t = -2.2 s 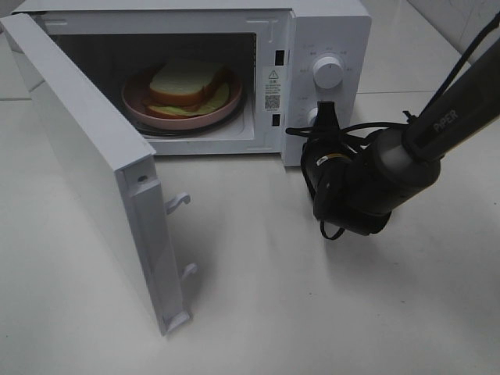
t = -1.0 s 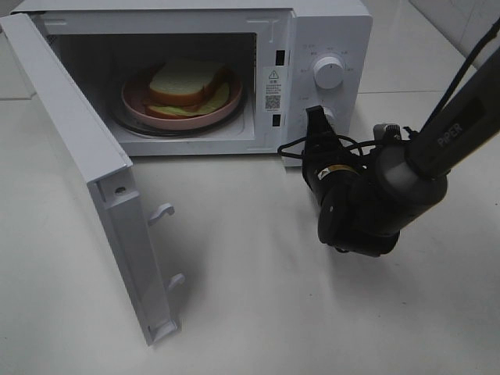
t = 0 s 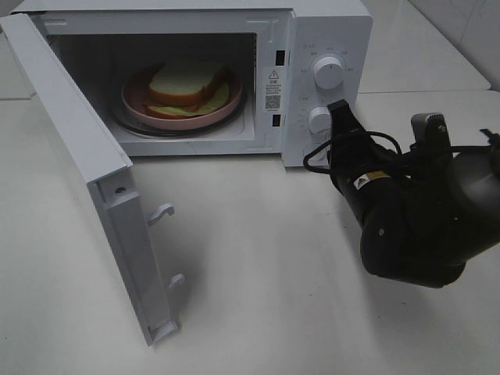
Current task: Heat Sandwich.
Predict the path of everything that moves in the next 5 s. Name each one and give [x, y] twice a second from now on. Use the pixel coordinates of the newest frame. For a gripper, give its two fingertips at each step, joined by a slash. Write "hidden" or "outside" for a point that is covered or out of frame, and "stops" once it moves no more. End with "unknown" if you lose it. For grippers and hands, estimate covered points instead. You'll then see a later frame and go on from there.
right gripper: [342, 160]/[345, 166] [343, 134]/[347, 140] [299, 156]/[306, 157] [298, 171]/[315, 169] [351, 166]/[373, 159] [345, 188]/[345, 170] [309, 189]/[316, 165] [263, 177]/[278, 155] [236, 150]/[244, 131] [214, 149]/[221, 127] [197, 144]/[206, 121]

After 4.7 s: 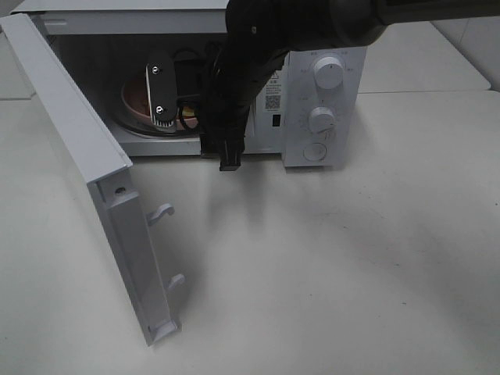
pink plate with sandwich: [182, 97] [182, 97] [182, 97] [182, 96] [181, 93] [188, 89] [193, 87] [193, 87] [192, 89] [187, 92] [183, 99]
right gripper: [205, 148]/[212, 125] [192, 141]/[202, 119] [197, 136]/[205, 114] [199, 131]/[204, 111] [200, 134]/[203, 119] [198, 131]/[200, 123] [198, 129]/[200, 123] [198, 129]/[200, 123] [197, 130]/[199, 123] [191, 131]/[193, 125] [194, 139]/[196, 133]

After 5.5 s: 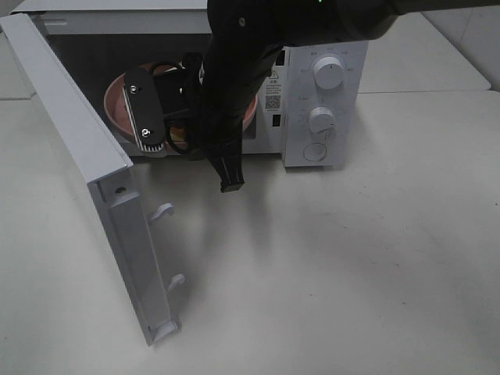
pink plate with sandwich: [181, 107] [210, 137] [257, 160] [311, 186] [370, 216] [441, 238] [486, 230] [498, 217] [496, 218] [490, 221] [484, 225]
right gripper: [200, 148]/[202, 142] [241, 173]/[243, 166] [300, 199]/[302, 192] [361, 225]/[362, 217] [418, 250]/[420, 242] [446, 246]/[449, 239] [454, 227]/[458, 221] [462, 206]/[469, 200] [450, 197]/[469, 192] [421, 195]/[455, 190] [392, 193]/[442, 188]

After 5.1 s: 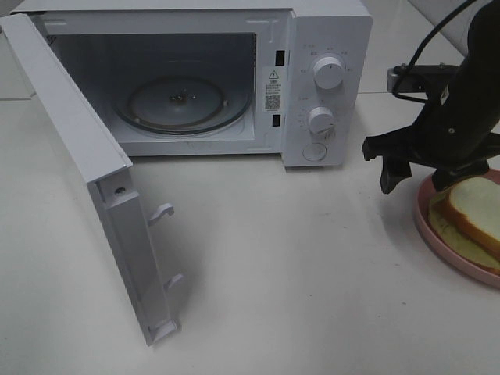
right gripper: [386, 192]/[439, 187] [457, 197]/[477, 187] [498, 200]/[498, 187] outside outside outside outside outside outside outside outside

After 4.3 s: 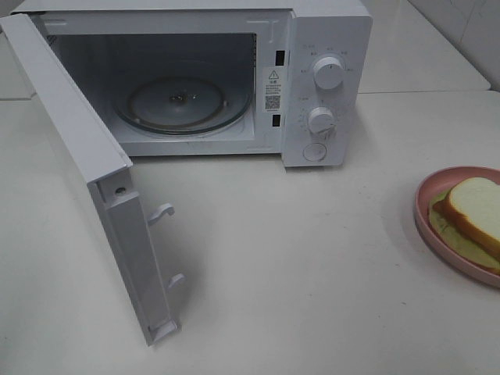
white microwave door: [87, 172] [87, 172] [87, 172] [87, 172] [87, 172] [119, 151] [154, 111] [155, 98] stops
left gripper: outside outside outside outside [2, 116]/[5, 124] [80, 113]/[85, 118] [157, 88]/[164, 89] [220, 83]/[227, 84] [239, 84]/[246, 85] [252, 83]/[259, 83] [282, 73]/[290, 75]

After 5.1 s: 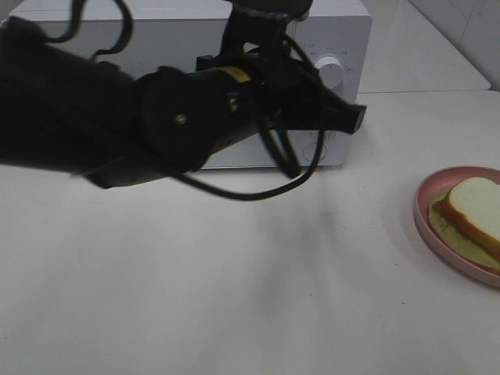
left gripper: [289, 70]/[297, 73] [162, 58]/[165, 67] [34, 94]/[37, 108] outside outside outside outside outside outside outside outside

